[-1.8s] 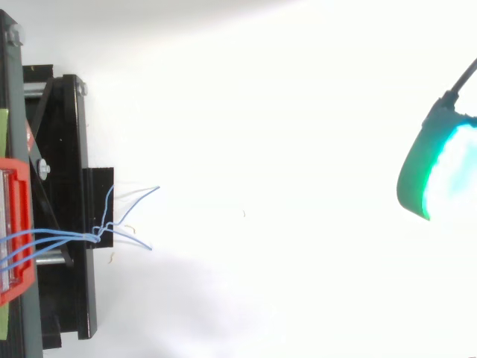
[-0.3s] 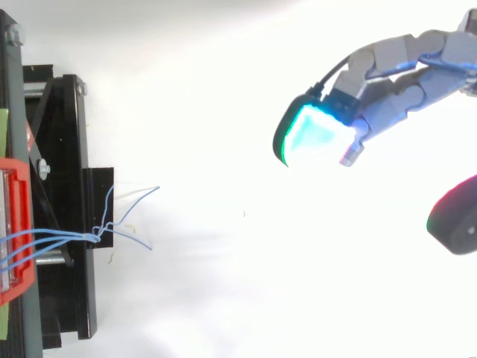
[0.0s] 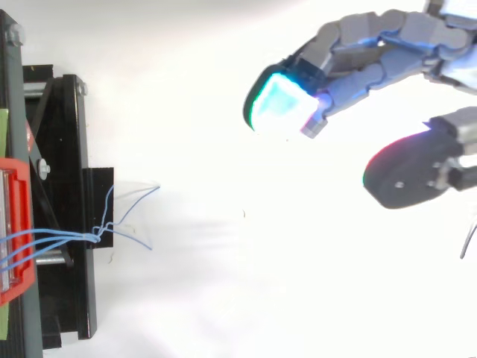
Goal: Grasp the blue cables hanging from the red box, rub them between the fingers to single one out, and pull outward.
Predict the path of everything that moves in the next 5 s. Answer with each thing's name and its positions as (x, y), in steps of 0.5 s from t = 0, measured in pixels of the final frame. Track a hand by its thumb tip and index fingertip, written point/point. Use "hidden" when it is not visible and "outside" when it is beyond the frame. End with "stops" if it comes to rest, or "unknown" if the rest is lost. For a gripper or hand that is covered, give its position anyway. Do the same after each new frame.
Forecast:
blue cables: (75, 234) (75, 234) (75, 234) (75, 234) (75, 234) (74, 236) (73, 241) (72, 255) (79, 258) (87, 255) (88, 252)
robot hand: (361, 179)/(267, 136) (296, 194)/(216, 146) (211, 205)/(158, 169) (175, 214)/(127, 175) (151, 233)/(95, 185) (134, 255)/(82, 212) (120, 279)/(71, 242) (113, 311)/(67, 276) (104, 320)/(65, 293) (103, 311)/(82, 308) (113, 317)/(94, 309)

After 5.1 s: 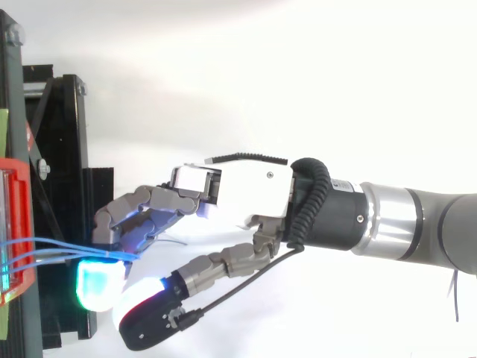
blue cables: (88, 251) (89, 223) (88, 232) stops
robot hand: (116, 319)/(95, 309) (119, 260)/(107, 248) (110, 258)/(98, 243) (101, 259)/(88, 243) (90, 266)/(78, 252) (80, 272)/(68, 260) (76, 277)/(65, 267) (83, 278)/(72, 272) (90, 279)/(79, 276) (92, 276)/(83, 273) (93, 270)/(86, 267)

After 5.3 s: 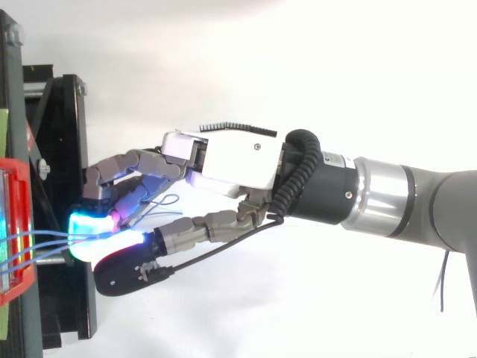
blue cables: (86, 234) (86, 234) (85, 235) (84, 237) (87, 234) (91, 238) (95, 243) (96, 248) (97, 253) stops
robot hand: (93, 263)/(89, 260) (98, 256)/(94, 253) (96, 255)/(90, 252) (93, 257)/(91, 259) (93, 257)/(91, 261) (104, 263)/(102, 260) (117, 271)/(114, 260) (125, 278)/(118, 265) (133, 285)/(121, 270) (129, 284)/(122, 270) (122, 280)/(123, 270)

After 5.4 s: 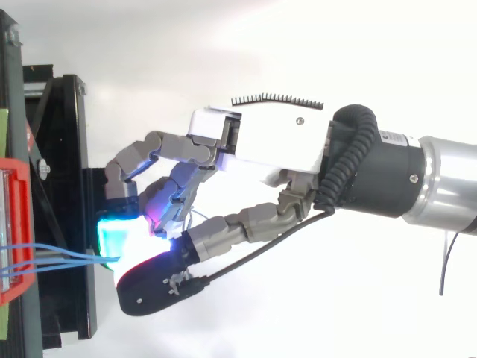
blue cables: (98, 257) (97, 266) (102, 271) (110, 266) (104, 254) (100, 256) (98, 262) (97, 263) stops
robot hand: (116, 277)/(123, 270) (127, 286)/(121, 271) (131, 291)/(119, 273) (124, 287)/(118, 274) (116, 278)/(117, 274) (119, 281)/(117, 275) (123, 293)/(117, 276) (121, 292)/(116, 276) (122, 289)/(114, 277) (129, 291)/(115, 277) (118, 289)/(116, 278)

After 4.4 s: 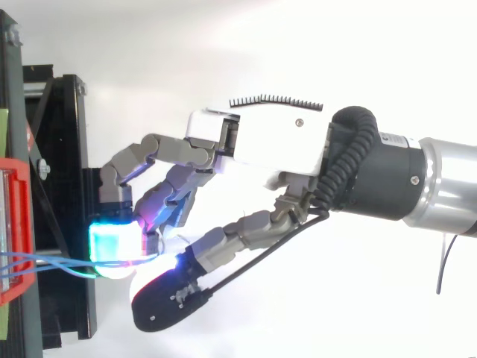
robot hand: (132, 292)/(115, 277) (116, 287)/(116, 277) (124, 294)/(116, 279) (125, 295)/(117, 280) (116, 286)/(117, 279) (107, 278)/(118, 279) (106, 277)/(117, 279) (107, 279)/(117, 278) (118, 301)/(114, 278) (113, 286)/(114, 278) (121, 292)/(111, 279)

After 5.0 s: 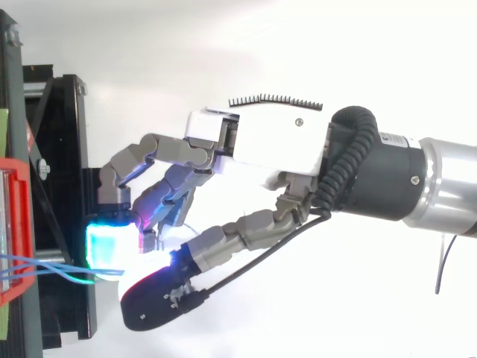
robot hand: (121, 292)/(111, 279) (123, 300)/(110, 279) (113, 287)/(107, 279) (106, 283)/(104, 280) (102, 276)/(104, 279) (96, 264)/(105, 278) (99, 273)/(106, 278) (106, 294)/(106, 278) (112, 308)/(107, 279) (115, 310)/(108, 279) (118, 313)/(108, 279)

